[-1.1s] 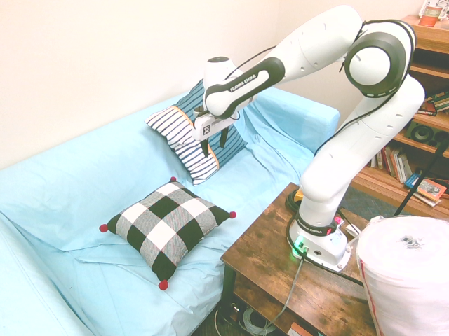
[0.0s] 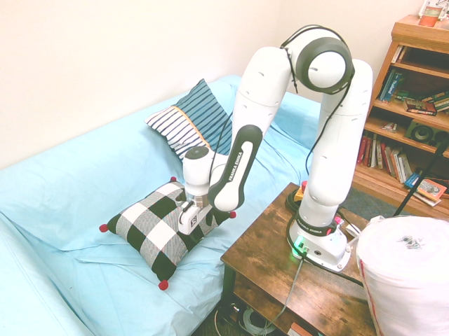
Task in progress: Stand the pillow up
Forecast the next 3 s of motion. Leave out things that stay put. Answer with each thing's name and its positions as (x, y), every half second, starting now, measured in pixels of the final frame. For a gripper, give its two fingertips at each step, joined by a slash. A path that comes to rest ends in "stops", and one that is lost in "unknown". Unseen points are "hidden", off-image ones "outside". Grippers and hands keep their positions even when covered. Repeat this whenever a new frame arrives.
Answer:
black and white checkered pillow: (166, 226) (161, 226) (155, 226) (147, 216) (137, 199) (125, 189) (121, 186)
robot gripper: (196, 243)/(210, 226) (188, 246)/(203, 230) (180, 249)/(196, 233) (163, 231)/(181, 216) (140, 197)/(159, 184) (128, 172)/(148, 161) (142, 158)/(160, 149)

